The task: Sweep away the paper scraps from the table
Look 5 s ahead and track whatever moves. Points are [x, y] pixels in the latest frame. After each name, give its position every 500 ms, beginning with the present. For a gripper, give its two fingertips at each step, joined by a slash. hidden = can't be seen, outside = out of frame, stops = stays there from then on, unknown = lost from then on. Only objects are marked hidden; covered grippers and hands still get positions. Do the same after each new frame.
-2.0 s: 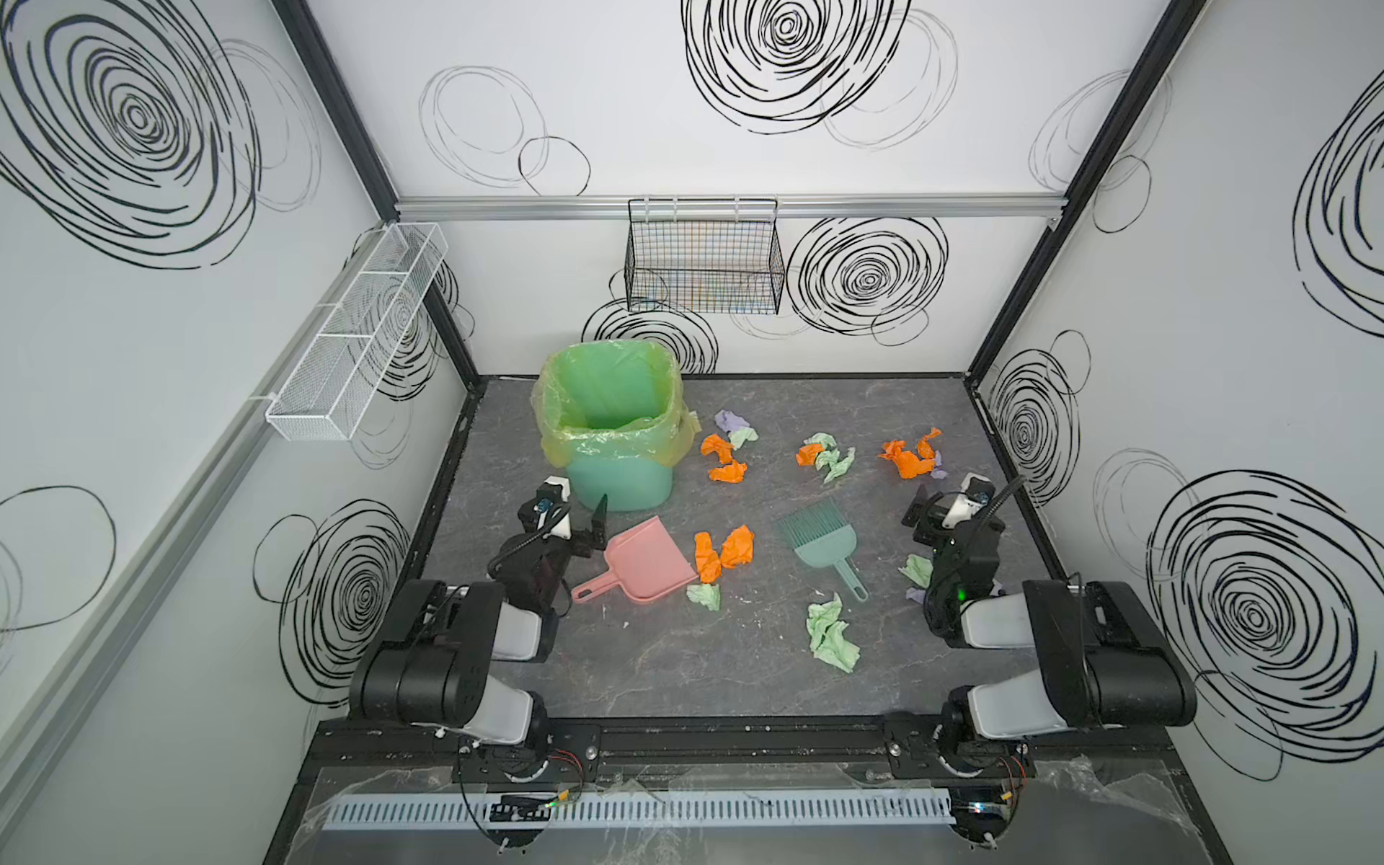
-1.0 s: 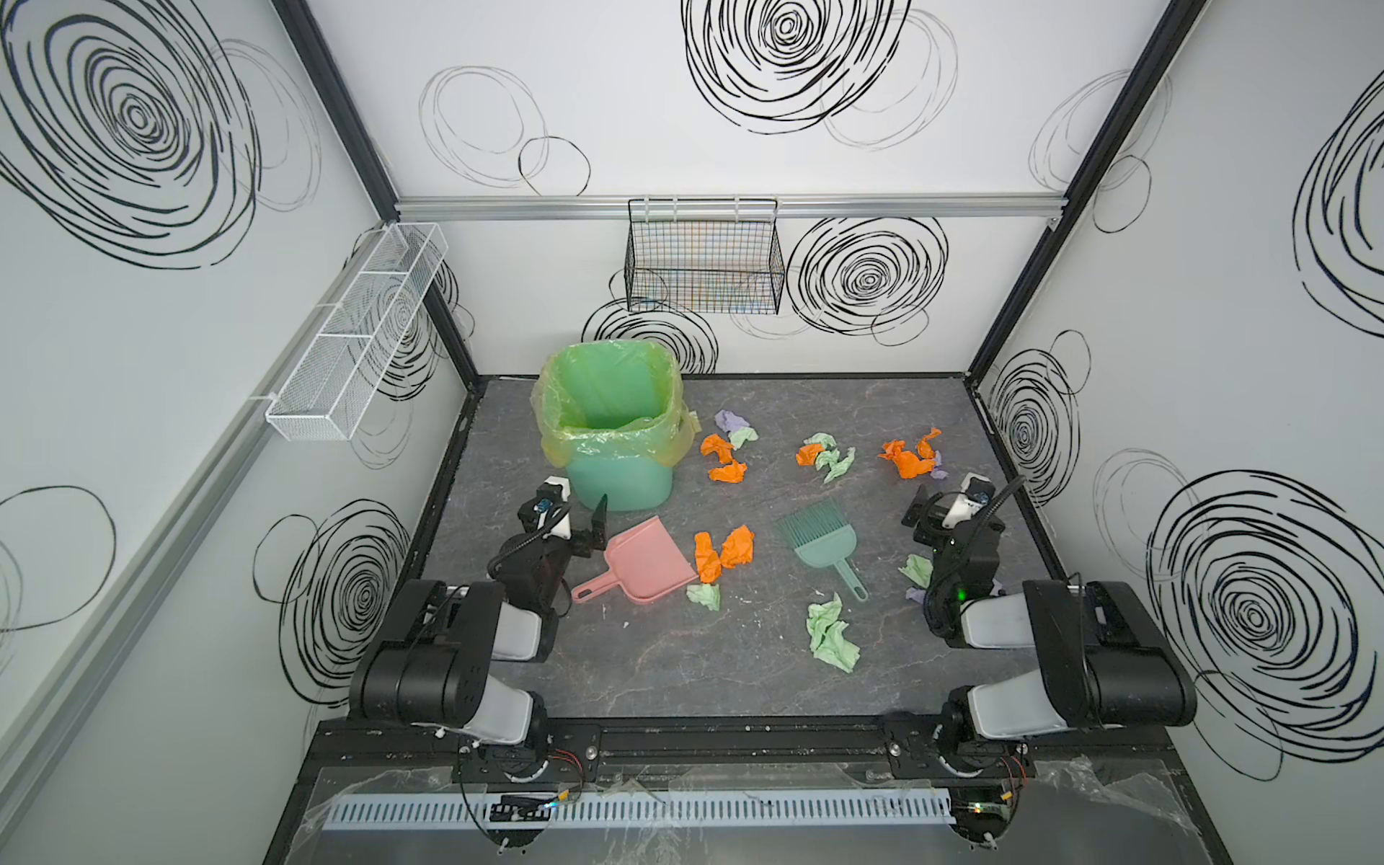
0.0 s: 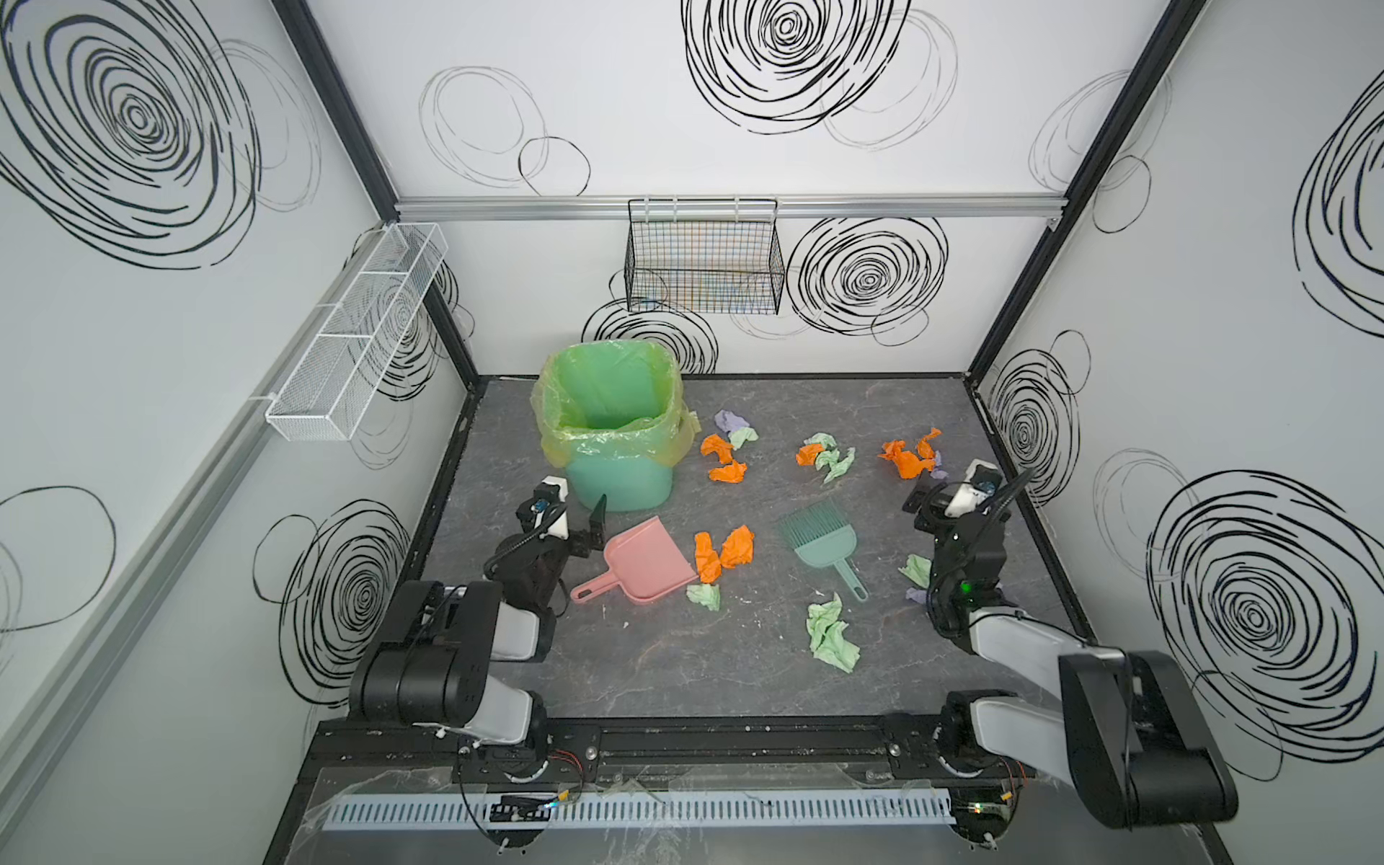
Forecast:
teal hand brush: [824, 543] [824, 543] [824, 543] [824, 543] [824, 543] [828, 540] [829, 537] [828, 535] [828, 517] [826, 469] [794, 463]
left gripper: [564, 495]/[605, 495] [564, 495]/[605, 495] [564, 495]/[605, 495] [564, 495]/[605, 495] [564, 495]/[605, 495] [568, 495]/[608, 497] [567, 494]/[607, 495] [543, 472]/[588, 474] [582, 452]/[621, 482] [690, 493]/[707, 530] [731, 474]/[746, 497]
right gripper: [923, 471]/[958, 476] [889, 467]/[928, 469] [830, 560]/[863, 554] [830, 569]/[861, 561] [834, 573]/[857, 566] [838, 572]/[852, 568] [838, 570]/[849, 567] [837, 568]/[848, 565] [839, 549]/[850, 547] [835, 517]/[845, 515] [802, 513]/[813, 510]

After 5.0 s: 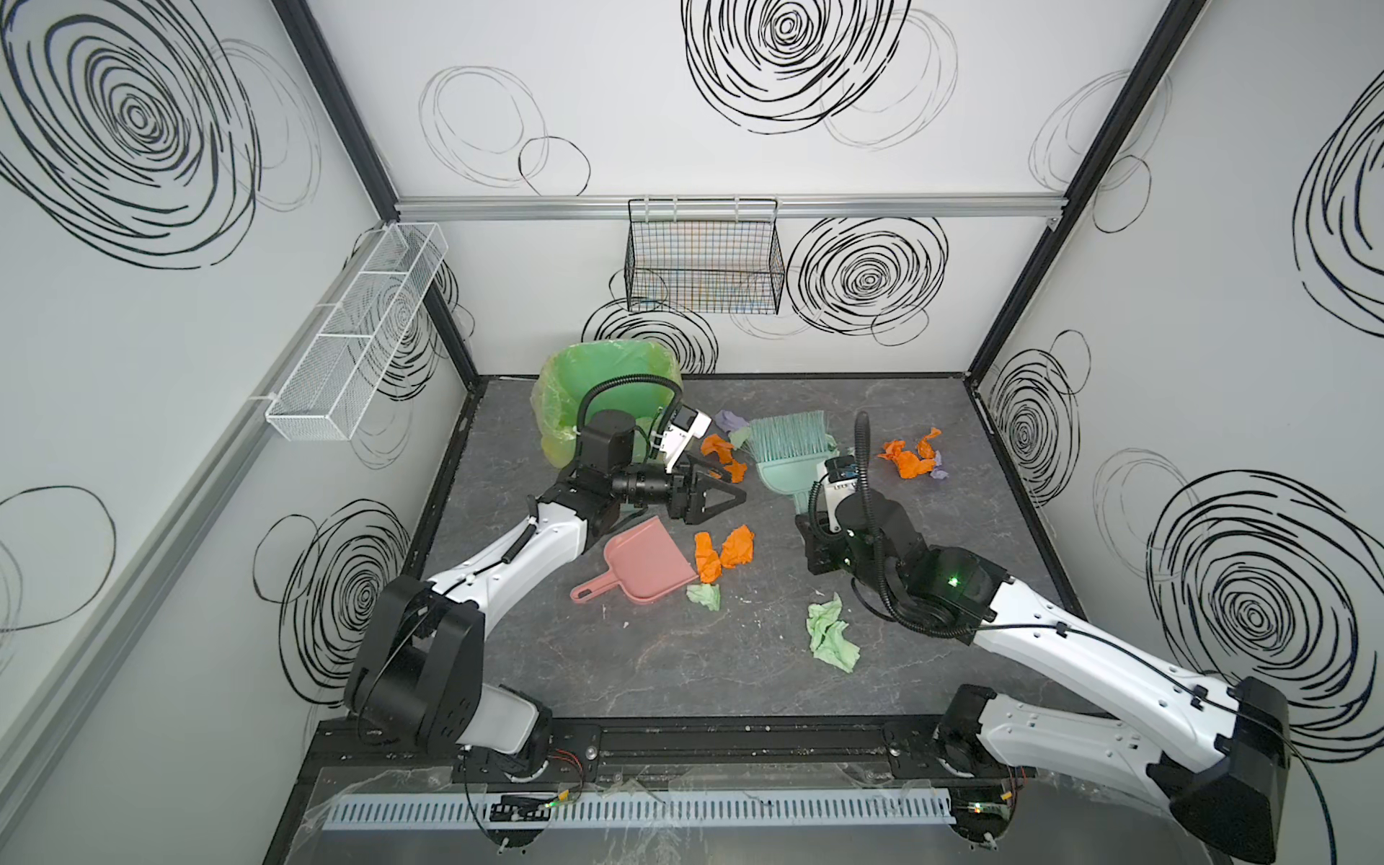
teal hand brush: [794, 463] [776, 465] [766, 460] [767, 456] [731, 425] [706, 407] stops
left gripper: [731, 474]/[746, 497] [752, 476]/[761, 487] [761, 469]/[765, 478] [759, 469]/[761, 476] [725, 438]/[729, 446] [705, 424]/[707, 432] stops
right gripper: [802, 513]/[813, 510] [783, 515]/[794, 513] [770, 512]/[781, 510] [766, 511]/[780, 511] [773, 521]/[796, 513] [761, 510]/[785, 498] [736, 487]/[756, 477] [723, 465]/[741, 460] [717, 459]/[731, 455] stops

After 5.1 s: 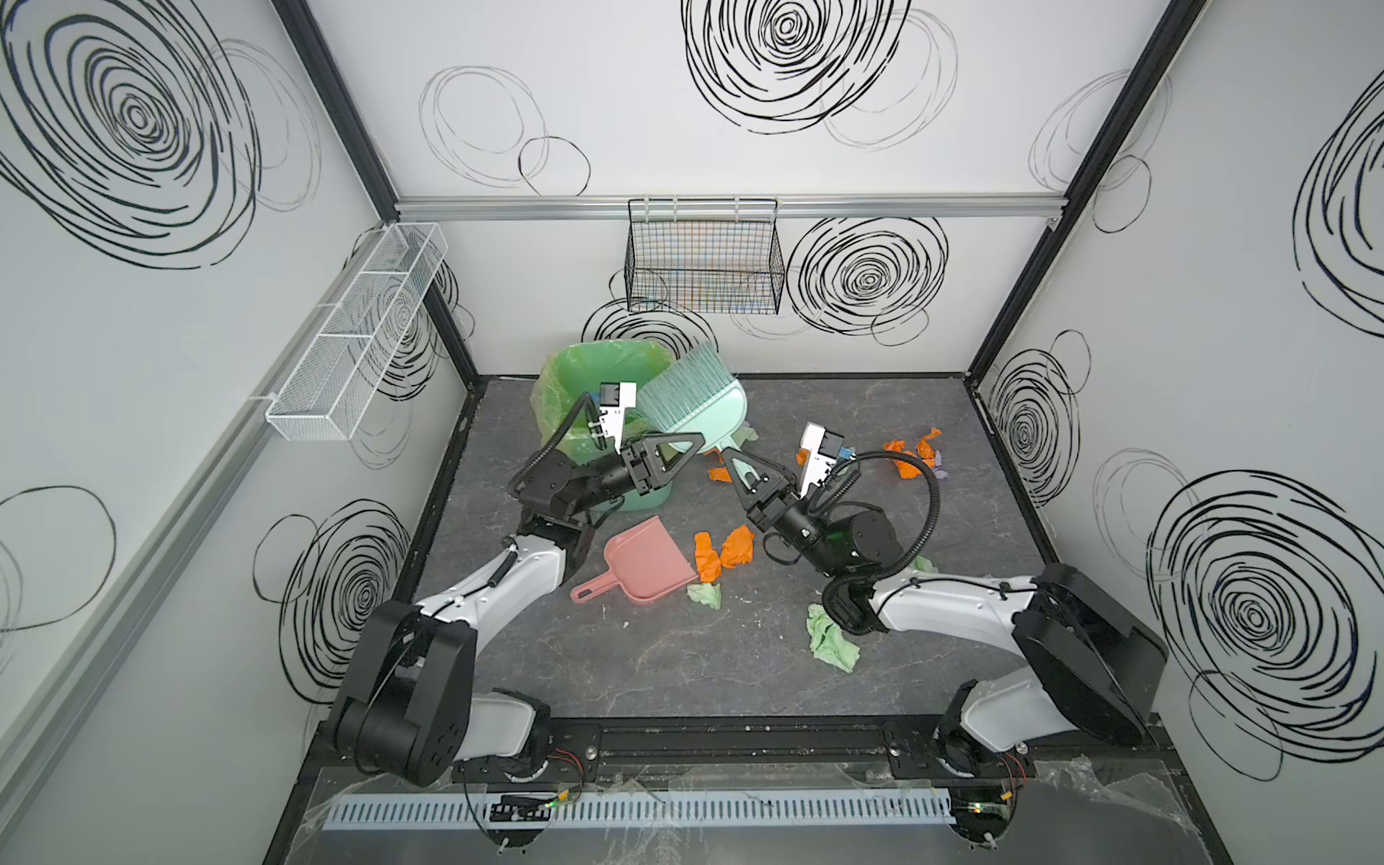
teal hand brush: [701, 404] [785, 415] [824, 453] [822, 469] [822, 471] [820, 476] [819, 475] [805, 444] [785, 395] [760, 375] [735, 428]
pink dustpan: [642, 562] [642, 562] [642, 562] [642, 562] [642, 562] [642, 562] [642, 562] [639, 561] [633, 559] [624, 561] [610, 571]
left gripper: [699, 432]/[705, 443] [682, 460]/[705, 492] [644, 528]/[652, 554] [597, 595]/[605, 618] [599, 584]/[610, 605] [605, 575]/[616, 593] [606, 577]/[614, 587] [604, 576]/[610, 584] [597, 573]/[604, 582] [587, 576]/[594, 584] [573, 588]/[580, 597]
right gripper: [722, 452]/[733, 448] [803, 461]/[814, 457] [839, 487]/[847, 483] [835, 502]/[843, 497] [835, 504]/[843, 500] [833, 506]/[841, 502] [832, 505]/[840, 501] [815, 472]/[824, 468] [789, 418]/[799, 415] [758, 392]/[769, 390] [728, 437]/[739, 435]

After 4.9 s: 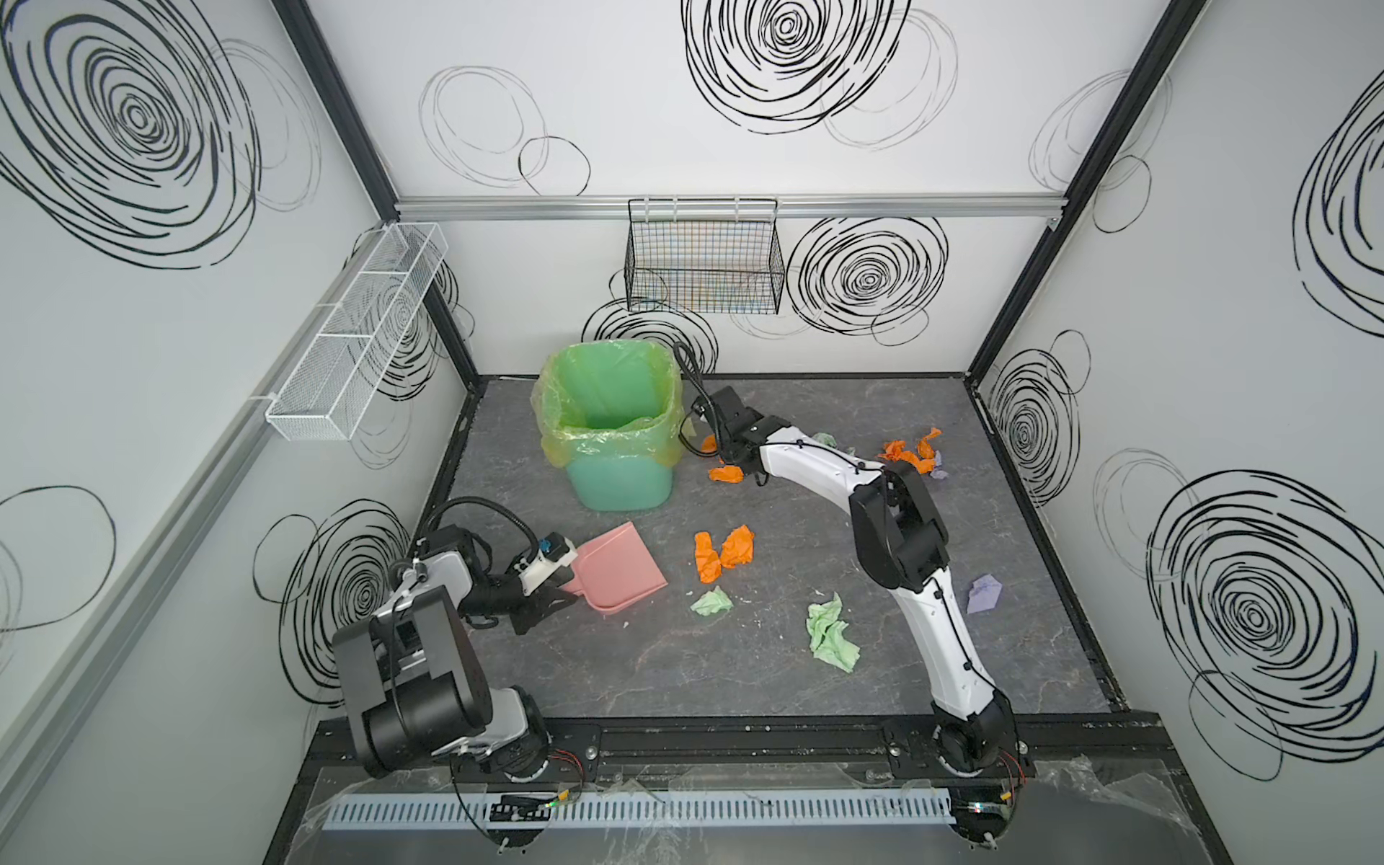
teal hand brush: [733, 420] [740, 450] [735, 511] [749, 478] [736, 492] [732, 514] [755, 509] [788, 491] [776, 509] [738, 535] hidden
pink dustpan: [610, 571] [610, 571] [610, 569] [610, 569] [608, 571] [608, 571] [616, 575] [633, 582] [637, 578] [648, 574] [660, 573]
orange paper scrap: [716, 448] [714, 467] [707, 475] [703, 516] [703, 525] [708, 531] [710, 530] [712, 530] [712, 530] [705, 542] hidden
orange paper scrap: [729, 471] [722, 480] [708, 533] [705, 544] [707, 543] [707, 554] [706, 555] [705, 554] [705, 554] [701, 562] [668, 568]
orange paper scrap: [707, 558] [707, 558] [707, 562] [707, 566] [709, 569] [708, 574] [705, 583] [705, 582] [705, 582] [701, 587] [685, 588]
orange paper scrap: [737, 547] [737, 547] [735, 559] [737, 560] [735, 562] [735, 564] hidden [742, 567] [742, 567] [733, 586] [727, 613]
purple paper scrap: hidden hidden hidden [722, 513] hidden hidden hidden [741, 541] [740, 541] hidden [688, 569]
light green paper scrap: [712, 601] [712, 601] [712, 601] [712, 601] [712, 601] [712, 603] [712, 608] [712, 610] [712, 610] [712, 617] [699, 631]
left gripper: [573, 588]/[580, 597] [573, 588]/[580, 597] [573, 586]/[580, 595] [573, 586]/[580, 595] [571, 588]/[578, 597] [570, 588]/[577, 598] [577, 590]/[582, 600] [594, 591]/[599, 601] [600, 585]/[604, 594] [612, 577]/[614, 587] [623, 575]/[625, 586]
right gripper: [727, 428]/[737, 426] [733, 463]/[744, 461] [731, 528]/[742, 526] [743, 500]/[754, 497] [732, 512]/[743, 509] [729, 535]/[740, 533] [750, 532]/[760, 532] [775, 508]/[784, 513] [765, 515]/[774, 520] [729, 534]/[737, 538] [696, 544]/[705, 548]

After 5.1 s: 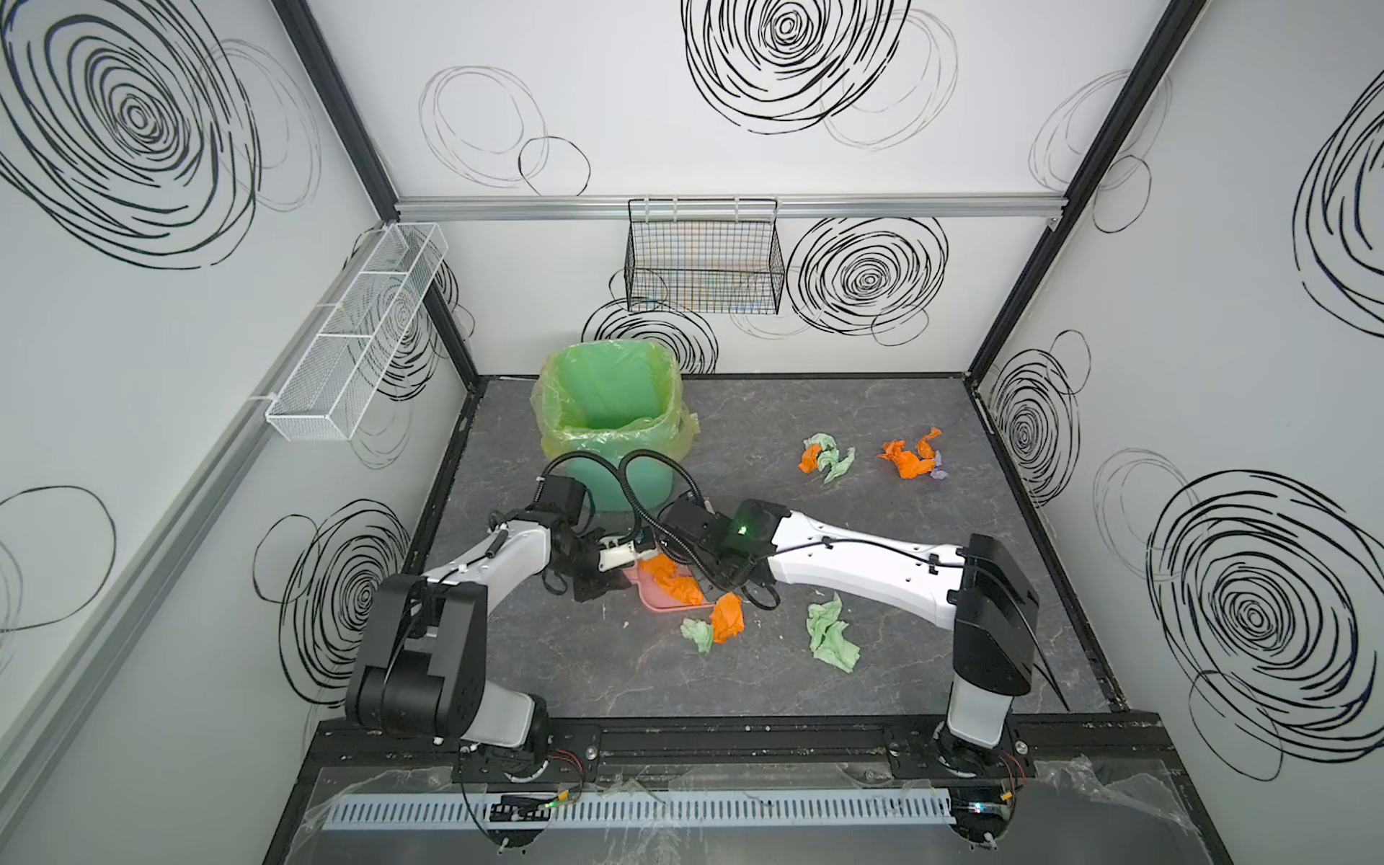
teal hand brush: hidden hidden hidden hidden hidden [809, 415] hidden hidden [737, 528] [737, 541] hidden
pink dustpan: [662, 573] [664, 572] [665, 577] [667, 575] [642, 577] [629, 580] [630, 579] [631, 578] [626, 582] [619, 583] [609, 575]
orange paper scrap: hidden hidden [709, 519] [709, 519] [709, 519] [709, 519] [709, 519] [709, 519] hidden hidden [694, 569]
orange paper scrap: [660, 569] [657, 572] [658, 577] [656, 577] [629, 580] [616, 584] [617, 583] [618, 580] [613, 584] [606, 587] [594, 580]
orange paper scrap: [681, 588] [677, 596] [679, 601] [678, 601] [654, 600] [642, 603] [642, 603] [642, 602] [639, 605] [632, 604] [620, 595]
purple paper scrap: [688, 569] [685, 575] [686, 576] [686, 577] [662, 575] [649, 577] [649, 577] [650, 574] [646, 578] [638, 578] [626, 569]
light green paper scrap: hidden hidden [720, 594] [748, 605] [748, 605] [748, 605] [748, 605] [748, 605] [748, 605] hidden [748, 605]
light green paper scrap: [837, 463] [837, 463] [837, 463] hidden [836, 464] [835, 467] hidden hidden hidden [805, 545] hidden
left gripper: [625, 575]/[627, 586] [627, 574]/[629, 584] [628, 577]/[630, 588] [628, 578]/[630, 589] [603, 582]/[608, 593] [590, 588]/[595, 599] [591, 588]/[595, 598] [592, 587]/[596, 596] [587, 591]/[592, 601] [580, 592]/[584, 602] [568, 586]/[572, 597]
right gripper: [690, 545]/[699, 549] [709, 541]/[718, 545] [775, 519]/[784, 523] [848, 454]/[859, 456] [838, 414]/[848, 413] [800, 447]/[811, 445] [777, 510]/[788, 508] [760, 537]/[771, 534] [725, 544]/[736, 540] [733, 567]/[744, 563] [743, 577]/[754, 580]

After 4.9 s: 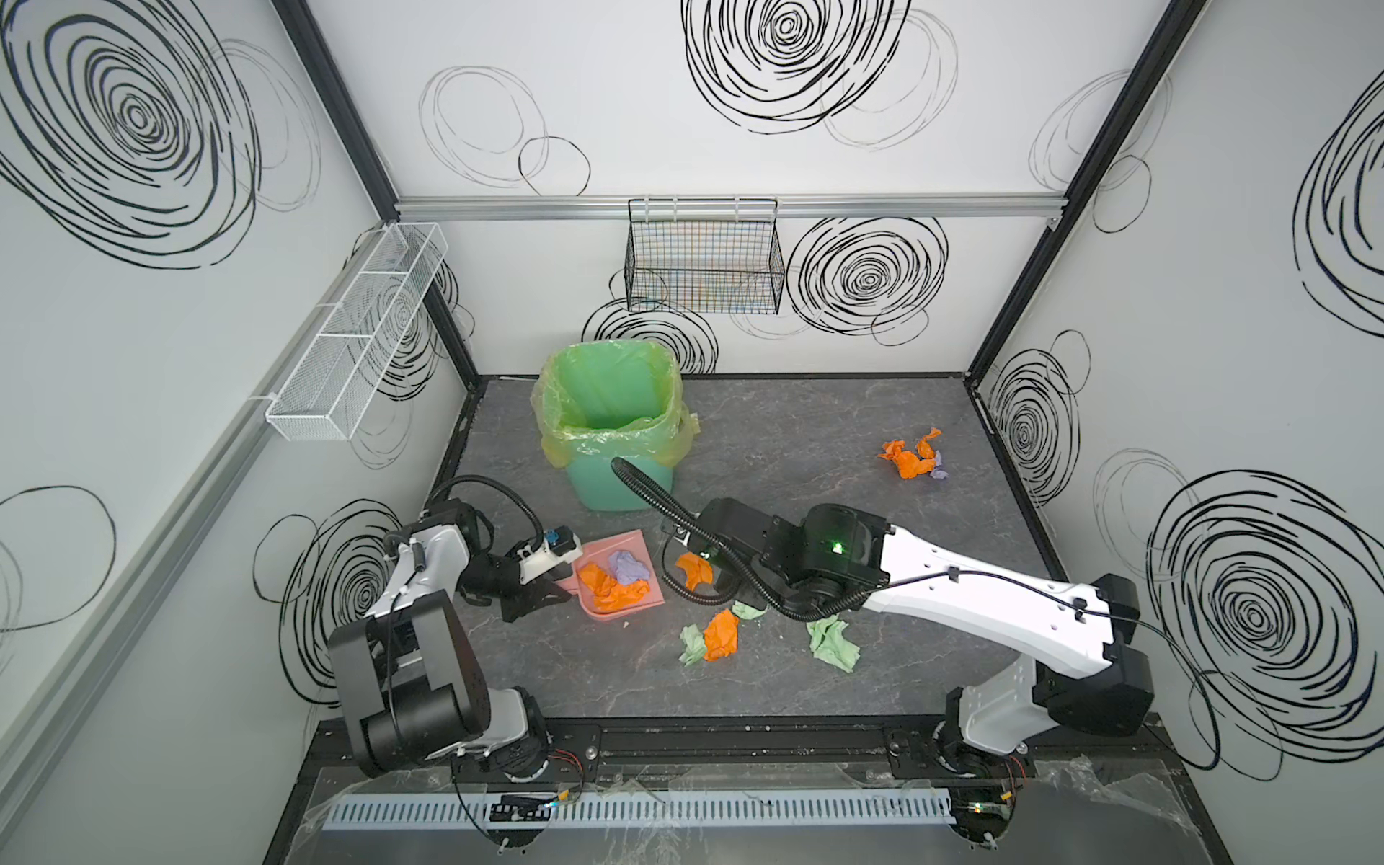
teal hand brush: hidden [690, 683] [696, 670] [716, 634] [735, 597] hidden hidden [841, 537] [797, 548] [747, 553] [732, 550]
pink dustpan: [610, 575] [605, 575] [605, 575] [601, 580] [601, 575] [621, 583] [635, 583] [657, 580] [683, 580] [703, 583] [714, 586]
orange paper scrap: [694, 569] [694, 569] [694, 569] [694, 569] [694, 569] [694, 569] [695, 569] [700, 568] [718, 569] [729, 583] [733, 589]
orange paper scrap: [595, 580] [590, 580] [590, 580] [586, 584] [584, 580] [607, 586] [622, 583] [644, 580] [672, 580] [689, 583] [701, 586]
orange paper scrap: [621, 595] [616, 595] [616, 595] [612, 599] [610, 595] [631, 604] [646, 602] [665, 597] [691, 598] [706, 602] [718, 605]
orange paper scrap: [720, 634] [720, 634] [720, 634] hidden [765, 610] [765, 610] [765, 610] [765, 610] [767, 613] [777, 628] [787, 637]
purple paper scrap: [627, 569] [622, 569] [623, 569] [619, 571] [616, 567] [638, 576] [652, 574] [671, 570] [695, 570] [709, 578] [713, 585]
light green paper scrap: [692, 644] [692, 644] [692, 644] hidden [796, 586] [796, 586] [796, 586] [796, 586] [795, 589] [790, 601] [791, 607]
light green paper scrap: hidden hidden hidden hidden hidden [774, 547] [774, 547] [773, 548] [766, 556] [758, 577] [750, 580]
left gripper: [569, 586]/[573, 597] [564, 588]/[568, 598] [562, 588]/[567, 599] [558, 593]/[562, 603] [558, 588]/[562, 599] [581, 593]/[585, 604] [597, 589]/[601, 600] [620, 583]/[622, 594] [646, 582]/[648, 593] [666, 582]/[668, 593] [679, 583]/[681, 594]
right gripper: [746, 569]/[757, 571] [721, 632]/[732, 637] [714, 644]/[724, 651] [724, 612]/[735, 618] [744, 575]/[755, 582] [815, 518]/[824, 523] [850, 503]/[858, 507] [823, 529]/[832, 533] [776, 541]/[785, 546] [731, 544]/[740, 549] [719, 540]/[727, 544]

